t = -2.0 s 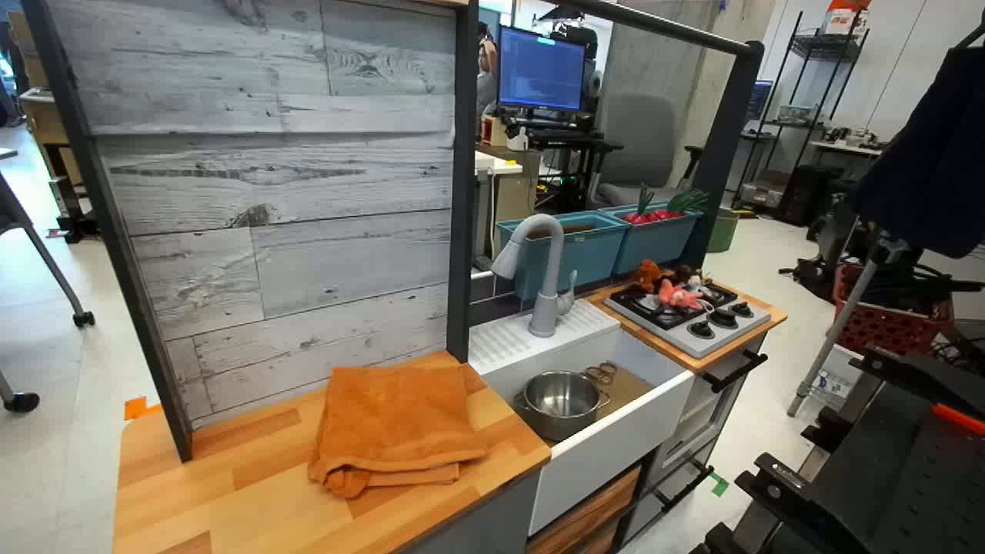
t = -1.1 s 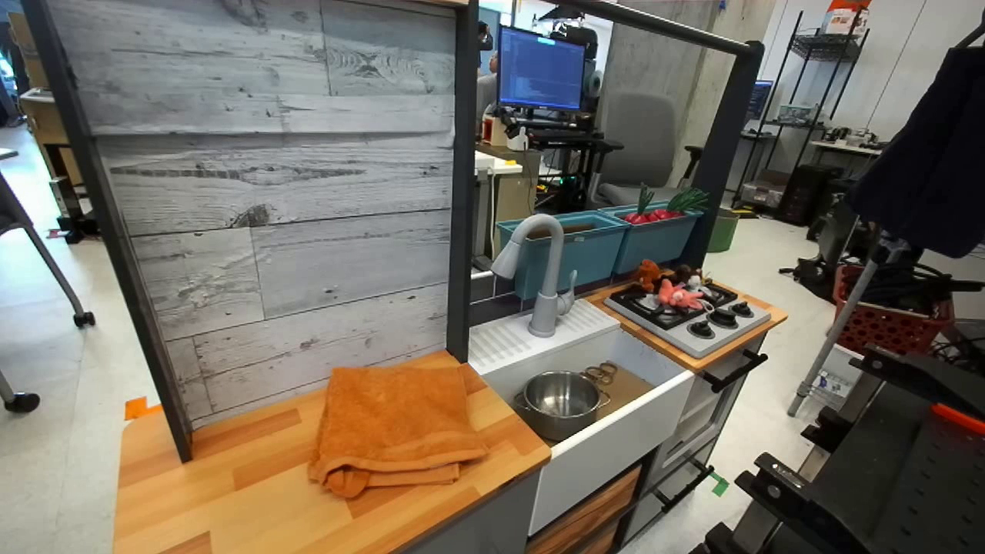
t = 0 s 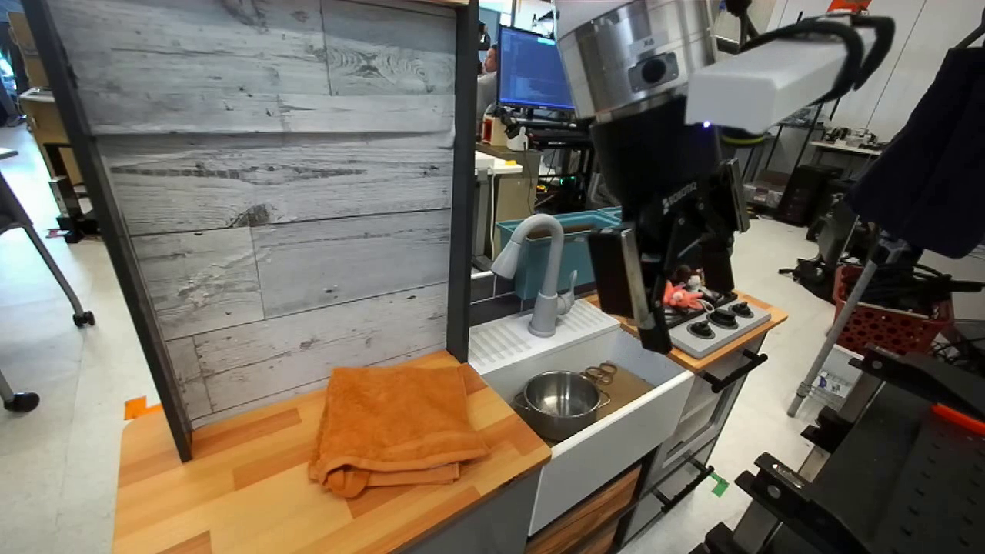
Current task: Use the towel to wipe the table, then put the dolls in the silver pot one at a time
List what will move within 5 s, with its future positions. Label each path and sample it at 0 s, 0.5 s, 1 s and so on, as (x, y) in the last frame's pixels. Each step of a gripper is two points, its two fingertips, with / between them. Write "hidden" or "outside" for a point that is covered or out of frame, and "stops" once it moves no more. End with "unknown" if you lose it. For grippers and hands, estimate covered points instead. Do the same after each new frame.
orange folded towel: (397, 429) (397, 429) (397, 429) (397, 429) (397, 429) (397, 429) (397, 429) (345, 458) (285, 491) (319, 482) (425, 432)
gripper: (716, 288)/(658, 344) (716, 290)/(679, 341) (604, 317)/(545, 356) (545, 356)/(479, 385) (534, 353)/(468, 378) (457, 390)/(389, 419) (450, 401)/(386, 430) (432, 447)/(365, 488) (338, 482)/(251, 535) (398, 460)/(322, 504) (480, 423)/(418, 457)

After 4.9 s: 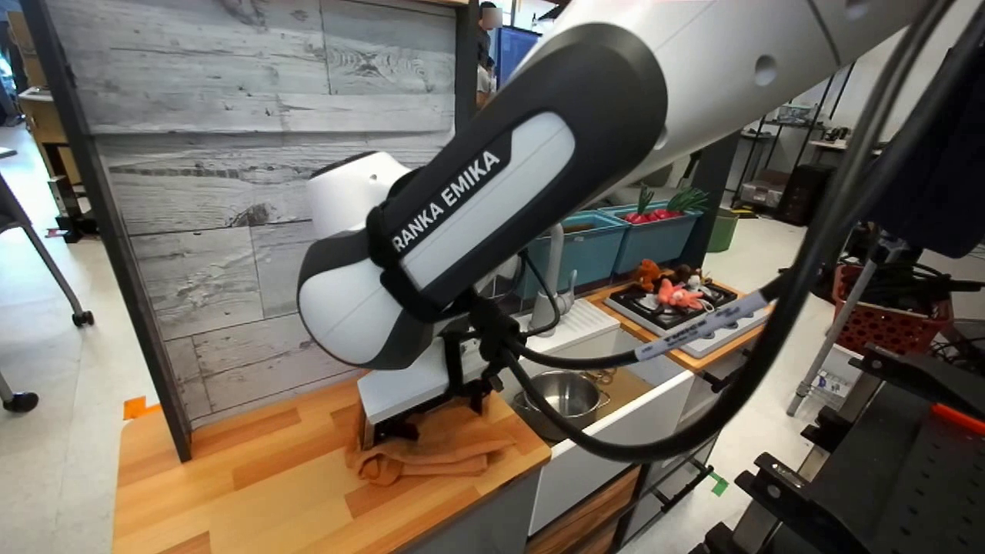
orange folded towel: (428, 425) (426, 448) (437, 450) (449, 451) (439, 449) (329, 495) hidden (412, 404) (378, 439) (340, 469) (356, 466)
gripper: (479, 420)/(417, 453) (410, 476)/(339, 540) (371, 511)/outside (484, 441)/(423, 490) (495, 426)/(437, 471) (385, 481)/(310, 549) (356, 479)/(275, 544) (473, 388)/(416, 414) (400, 437)/(331, 484) (313, 516)/outside (433, 436)/(368, 484)

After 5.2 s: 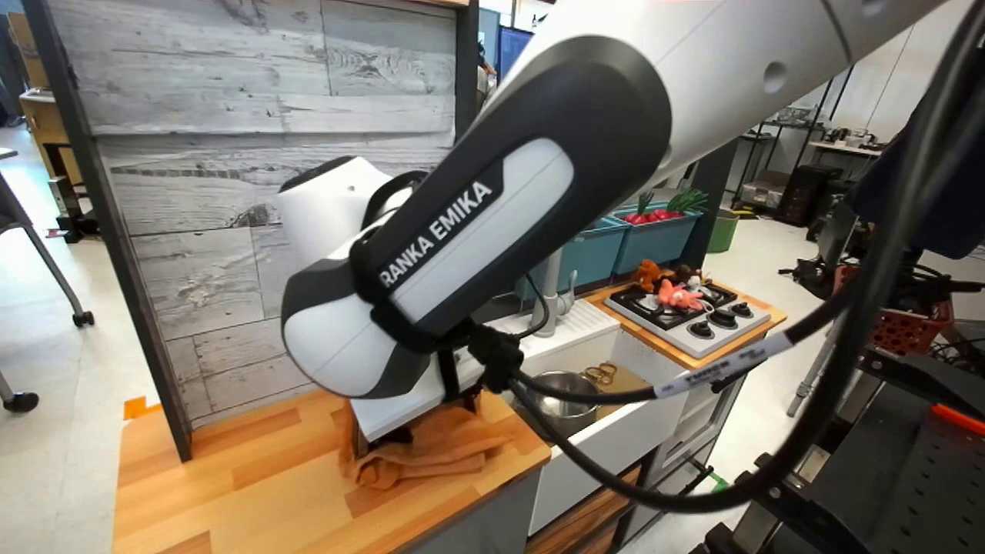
orange folded towel: (422, 429) (354, 469) (335, 478) (390, 441) (415, 433) (320, 501) (380, 462) (419, 427) (390, 463) (356, 494) (395, 461)
gripper: (470, 416)/(410, 454) (453, 429)/(391, 475) (335, 494)/outside (430, 432)/(365, 475) (474, 413)/(414, 448) (378, 495)/outside (431, 459)/(358, 499) (479, 423)/(415, 446) (440, 455)/(370, 494) (419, 474)/(344, 522) (448, 460)/(376, 497)

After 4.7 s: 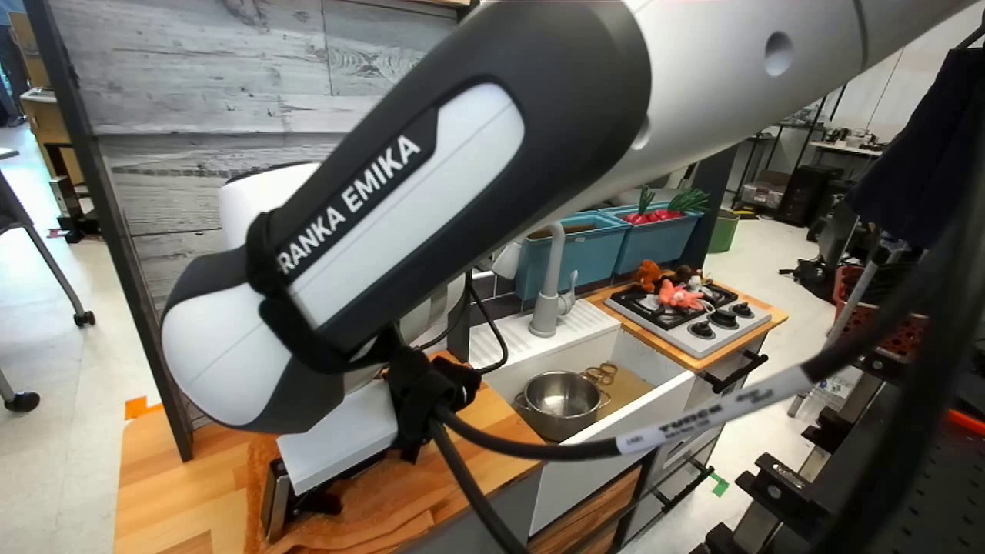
orange folded towel: (351, 497) (411, 447) (383, 462) hidden (392, 429) (398, 449) (405, 469) (425, 474) (457, 440) (392, 452) hidden
gripper: (414, 480)/(338, 530) (468, 444)/(400, 473) (437, 453)/(367, 491) (329, 499)/outside (445, 420)/(381, 452) (484, 417)/(424, 454) (424, 450)/(361, 513) (484, 432)/(429, 491) (524, 416)/(468, 457) (387, 473)/(307, 517) (319, 514)/outside

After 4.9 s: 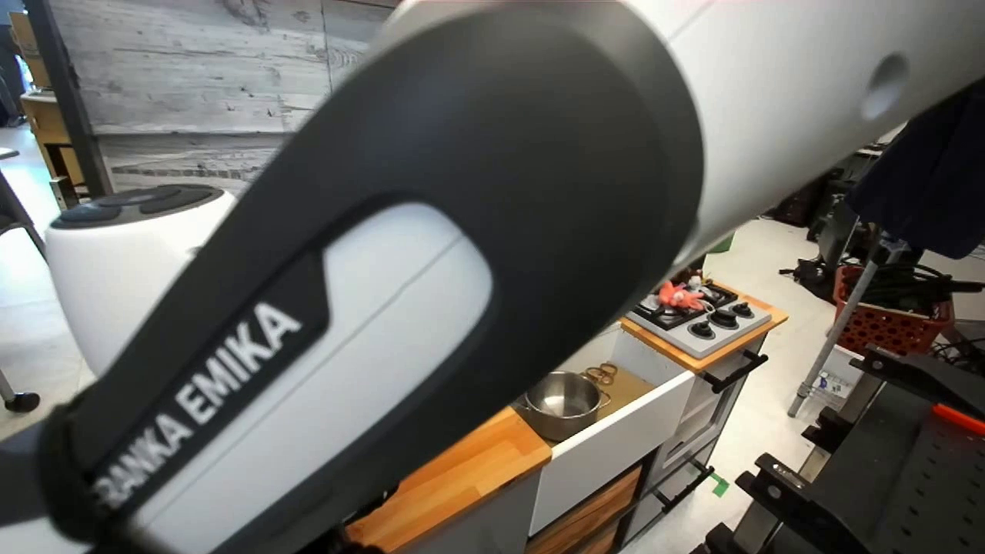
gripper: (316, 521)/outside (325, 458)/(232, 519) (310, 356)/(200, 406) (326, 389)/(222, 446) (415, 352)/(329, 392) (506, 310)/(434, 324) (493, 320)/(418, 336) (570, 263)/(512, 266) (656, 224)/(606, 217) (679, 240)/(629, 238) (690, 237)/(641, 236)

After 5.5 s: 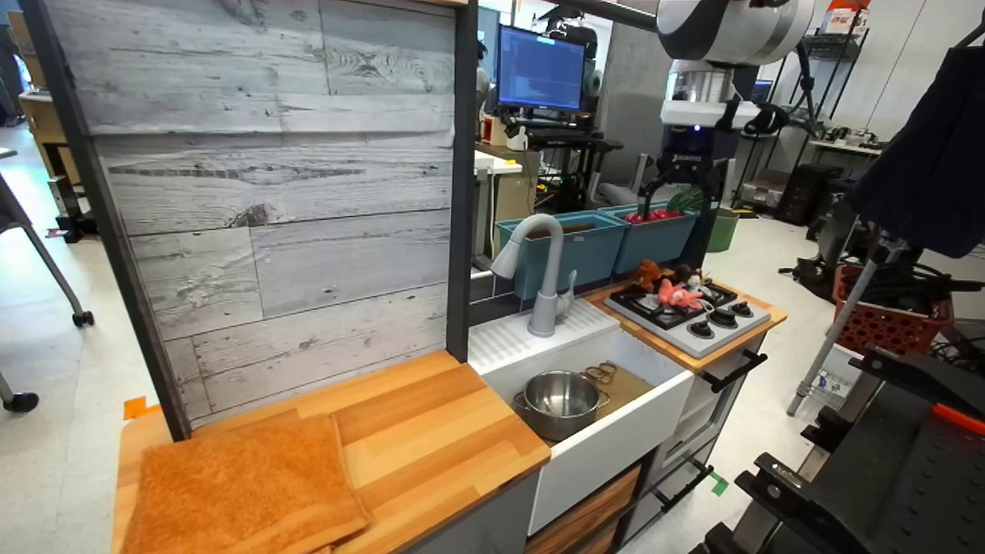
gripper: (702, 224)/(649, 221) (714, 234)/(660, 236) (765, 226)/(717, 231) (769, 236)/(718, 241) (721, 244)/(676, 245) (711, 240)/(669, 235) (708, 238)/(666, 234) (696, 264)/(658, 271) (704, 285)/(667, 294) (697, 296)/(680, 301) (695, 303)/(693, 303)

